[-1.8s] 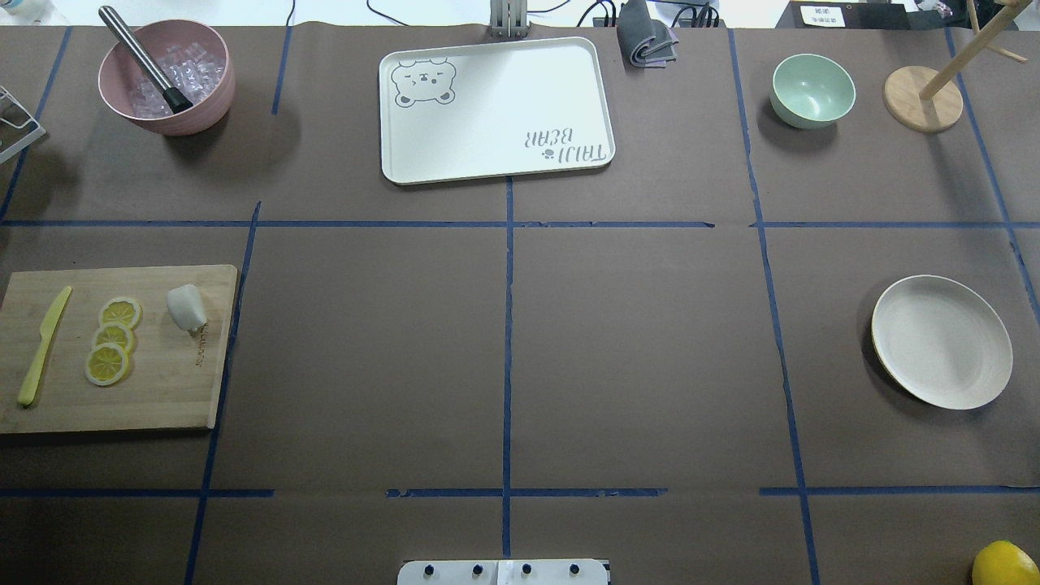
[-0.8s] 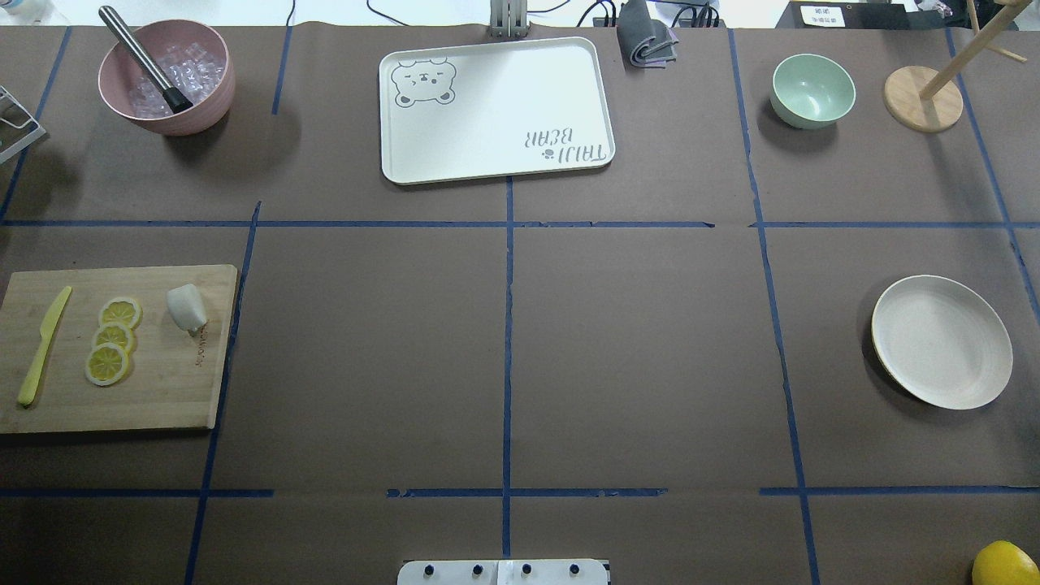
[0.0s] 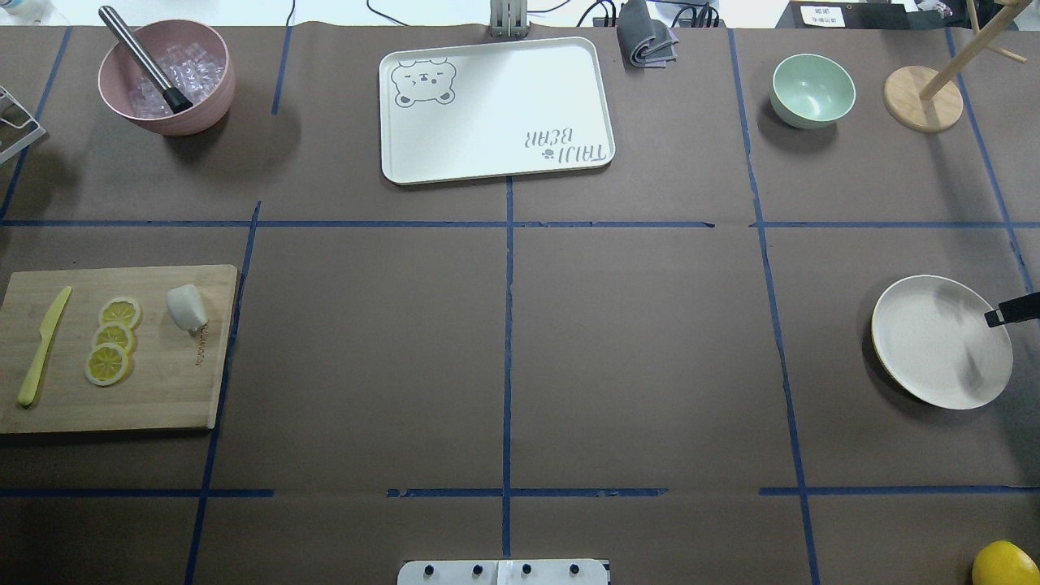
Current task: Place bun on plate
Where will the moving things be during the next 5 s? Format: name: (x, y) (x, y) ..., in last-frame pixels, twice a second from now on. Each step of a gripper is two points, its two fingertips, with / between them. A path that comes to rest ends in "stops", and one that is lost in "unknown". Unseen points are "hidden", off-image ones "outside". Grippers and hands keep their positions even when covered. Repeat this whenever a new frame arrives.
round white plate: (941, 341) (941, 341) (935, 338) (822, 293) (694, 270) (540, 288) (487, 299) (484, 306) (481, 313) stops
robot's right gripper: (988, 320)/(1038, 313) (974, 331)/(1019, 324) (981, 325)/(988, 324) (926, 287)/(929, 287) (736, 265)/(739, 266) (572, 289)/(574, 290) (540, 324)/(545, 325) (560, 289)/(609, 302) (687, 222)/(748, 217) (920, 195)/(976, 174) outside

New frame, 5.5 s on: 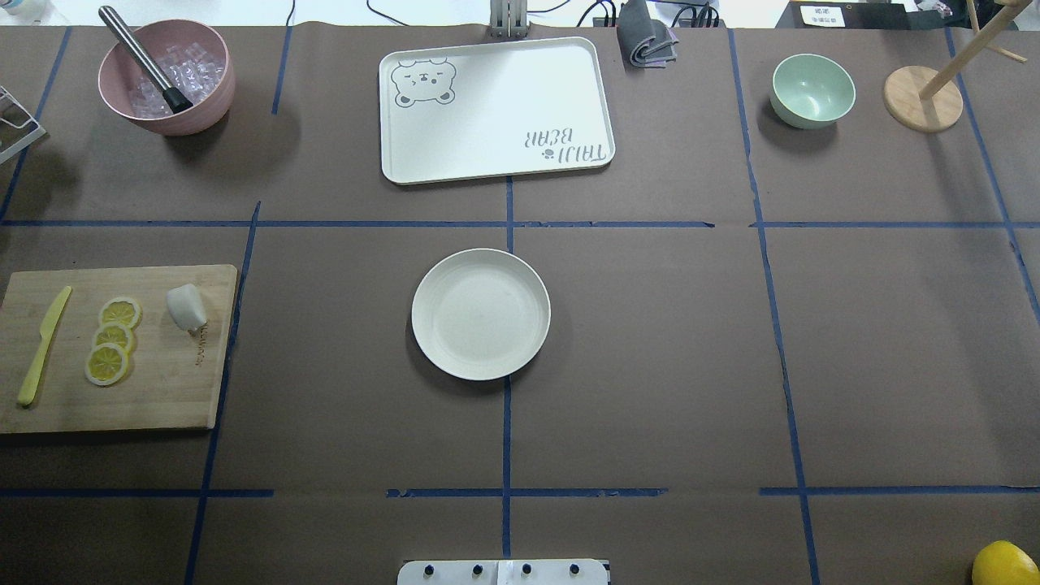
white bun: (187, 307) (187, 307) (187, 307) (187, 307) (188, 308) (199, 312) (258, 287) (329, 295) (402, 309) (473, 323) (473, 323)
robot's left gripper: outside outside/(31, 258) (76, 273)/(142, 261) (145, 307)/(208, 293) (163, 316)/(223, 305) (192, 312)/(220, 307) (254, 286)/(260, 285) (382, 289)/(387, 287) (470, 305)/(476, 304) (463, 327)/(504, 315) (459, 327)/(517, 312)

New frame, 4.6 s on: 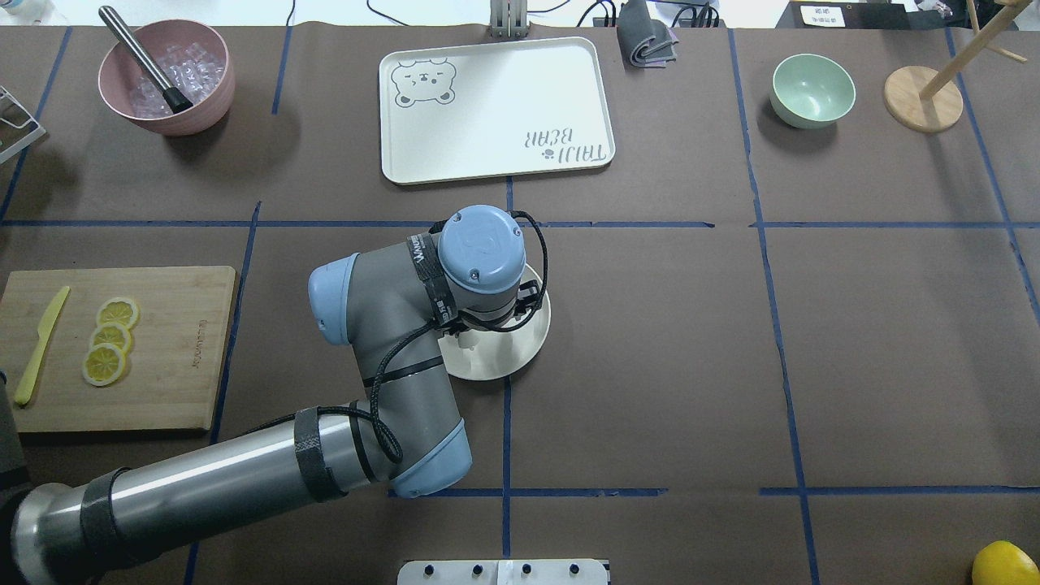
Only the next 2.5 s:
robot's left gripper: (459, 329)/(510, 315) (458, 325)/(517, 310) (424, 294)/(485, 287) (257, 261)/(321, 268) (4, 215)/(60, 234) outside

